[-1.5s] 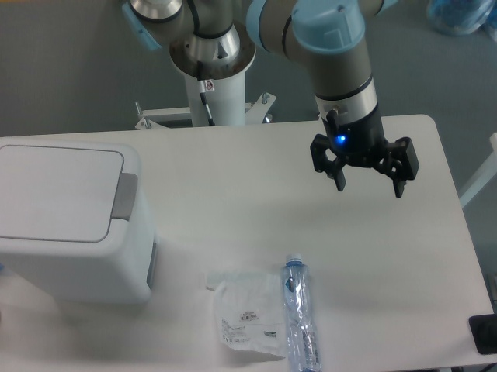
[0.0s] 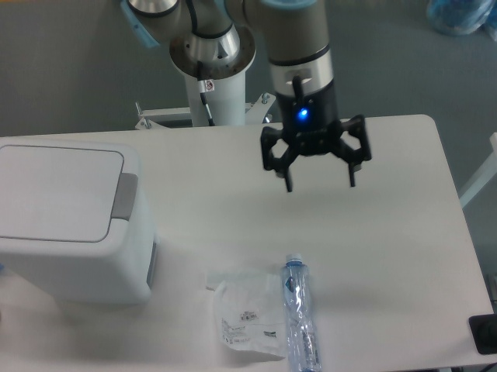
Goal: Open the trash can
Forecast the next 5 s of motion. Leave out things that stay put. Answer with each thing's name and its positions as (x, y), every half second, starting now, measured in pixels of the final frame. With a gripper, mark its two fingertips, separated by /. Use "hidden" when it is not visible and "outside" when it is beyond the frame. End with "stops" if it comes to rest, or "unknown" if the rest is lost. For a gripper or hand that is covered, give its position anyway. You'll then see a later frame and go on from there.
white trash can lid: (56, 193) (56, 193) (56, 193) (56, 193) (56, 193) (56, 193) (56, 193) (56, 193) (56, 193) (41, 180) (3, 158)
gripper: (354, 187)/(297, 192) (302, 202)/(245, 215) (237, 214)/(178, 221) (202, 210)/(144, 212) (193, 206)/(134, 208) stops

